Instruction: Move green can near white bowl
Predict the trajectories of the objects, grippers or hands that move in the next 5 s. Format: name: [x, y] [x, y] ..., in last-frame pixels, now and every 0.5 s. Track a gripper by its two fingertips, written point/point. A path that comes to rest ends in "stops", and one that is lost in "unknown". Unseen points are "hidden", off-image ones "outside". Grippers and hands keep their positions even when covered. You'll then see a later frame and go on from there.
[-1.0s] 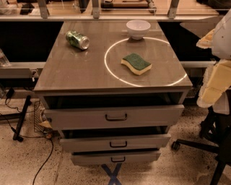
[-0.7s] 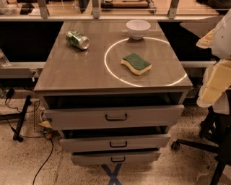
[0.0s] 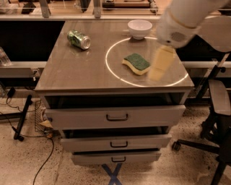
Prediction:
green can: [78, 40] [78, 40] [78, 40] [78, 40] [78, 40] [78, 40] [78, 40] [78, 39] [78, 39] [82, 38] [96, 36]
robot gripper: [151, 82]/[150, 33] [107, 69]/[111, 26] [86, 67]/[91, 24] [85, 64]/[92, 27] [85, 61]/[93, 30] [83, 59]/[92, 33] [77, 56]/[88, 33] [74, 51]/[85, 34] [75, 44]/[83, 35] [79, 43]/[88, 34] [93, 42]/[102, 33]

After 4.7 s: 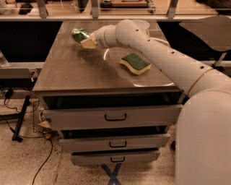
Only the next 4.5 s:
green can: [84, 37] [103, 35] [115, 35] [123, 35] [129, 35] [131, 37] [131, 40] stops
robot gripper: [81, 43]/[89, 34] [100, 42]/[108, 32] [112, 42]/[121, 32] [120, 42]/[129, 32] [125, 42]/[134, 32] [125, 44]/[136, 33] [124, 49]/[138, 32] [128, 50]/[143, 27] [135, 41]/[151, 16] [142, 35]/[158, 8]

